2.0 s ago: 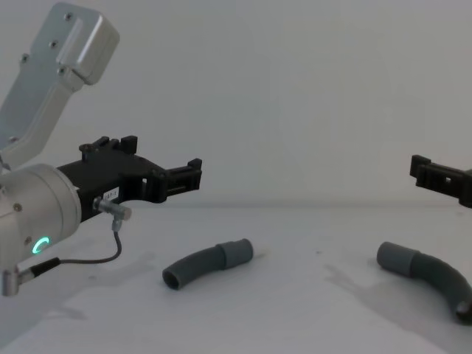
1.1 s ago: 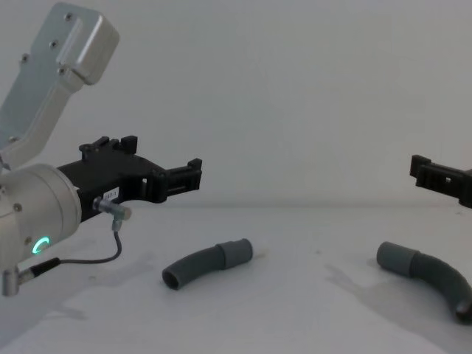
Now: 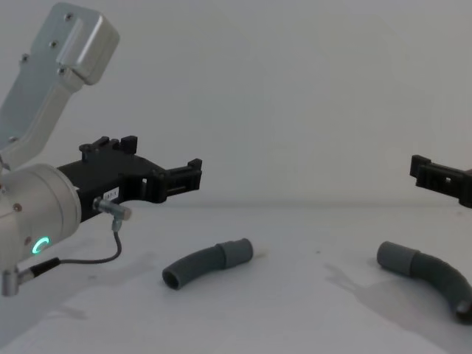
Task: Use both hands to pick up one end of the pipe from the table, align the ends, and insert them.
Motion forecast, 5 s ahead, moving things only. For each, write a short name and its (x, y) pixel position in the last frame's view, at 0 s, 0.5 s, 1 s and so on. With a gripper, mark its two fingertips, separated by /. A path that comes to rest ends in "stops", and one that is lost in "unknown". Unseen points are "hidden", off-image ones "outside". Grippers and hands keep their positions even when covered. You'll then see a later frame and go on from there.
robot's left gripper: (137, 141)/(198, 166) (122, 144)/(182, 174) (114, 142)/(168, 179) (136, 154)/(184, 189) (154, 177)/(199, 211) (171, 195)/(214, 228) (184, 209)/(226, 243) (193, 220)/(236, 254) (194, 224)/(238, 257) (195, 226)/(240, 257) (200, 229)/(244, 257)

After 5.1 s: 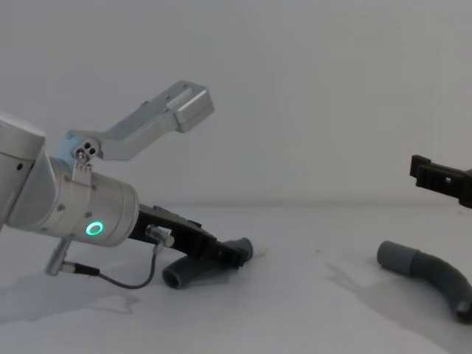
robot's left gripper: (200, 230)/(245, 258) (201, 233)/(245, 260) (206, 239)/(240, 259) (214, 244)/(229, 254) stops
robot's right gripper: (416, 158)/outside (416, 158)/outside (416, 158)/outside (416, 158)/outside (416, 158)/outside (411, 163)/outside (402, 185)/(464, 165) (410, 211)/(471, 188) (417, 239)/outside (412, 258)/(471, 237) (406, 267)/(464, 247)

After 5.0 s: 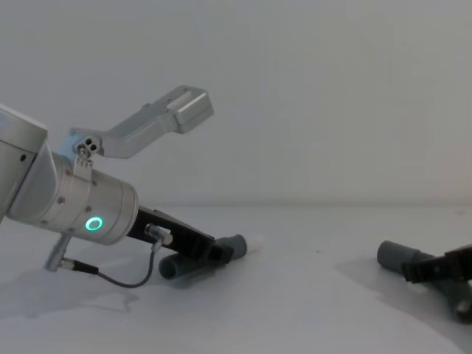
gray hose with white connector: (208, 254) (208, 254) (208, 254) (208, 254) (208, 254) (212, 244) (224, 215) (229, 199) (225, 193) (219, 186) (217, 179)
gray corrugated hose with socket: (432, 274) (432, 274) (432, 274) (431, 275) (430, 276) (427, 265) (413, 227) (398, 203) (387, 199) (383, 202) (383, 208)
robot's left gripper: (214, 244)/(229, 254) (214, 244)/(229, 254) (214, 244)/(229, 254) (214, 244)/(229, 254) (214, 244)/(229, 254) (216, 237)/(232, 246) (231, 201)/(246, 211) (241, 187)/(253, 198) (236, 182)/(245, 195) (231, 175)/(236, 190) (230, 167)/(233, 183)
robot's right gripper: (406, 267)/(464, 247) (404, 272)/(461, 253) (404, 275)/(456, 258) (417, 272)/(441, 264) (426, 269)/(435, 266) (423, 261)/(432, 259) (405, 215)/(414, 213) (390, 189)/(397, 186) (378, 184)/(383, 180) (374, 191)/(378, 185) (374, 196)/(378, 190)

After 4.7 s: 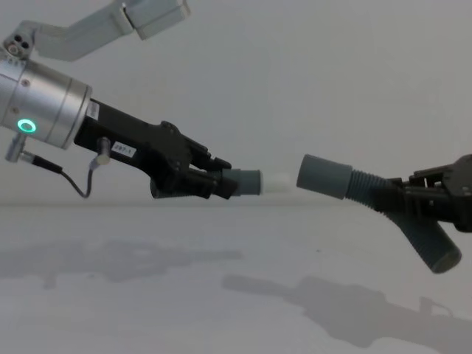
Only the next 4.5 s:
gray hose with white connector: (218, 183) (216, 177) (216, 178) (217, 179) (219, 180) (220, 181) (220, 184) (223, 185) (226, 186) (229, 187)
gray corrugated hose with socket: (383, 204) (383, 211) (382, 217) (381, 220) (379, 219) (377, 220) (373, 218) (371, 215) (369, 212) (367, 209)
robot's left gripper: (230, 171)/(235, 187) (230, 165)/(233, 182) (230, 167)/(232, 184) (231, 168)/(233, 185) (233, 169)/(235, 186) (234, 171)/(236, 188) (234, 173)/(236, 190) (238, 174)/(240, 191) (243, 175)/(246, 192) (245, 175)/(248, 192)
robot's right gripper: (374, 192)/(378, 186) (374, 199)/(378, 193) (372, 207)/(375, 201) (369, 209)/(373, 204) (368, 208)/(372, 203) (366, 209)/(370, 204) (363, 207)/(367, 202) (359, 201)/(363, 196) (355, 197)/(359, 192) (354, 196)/(358, 191)

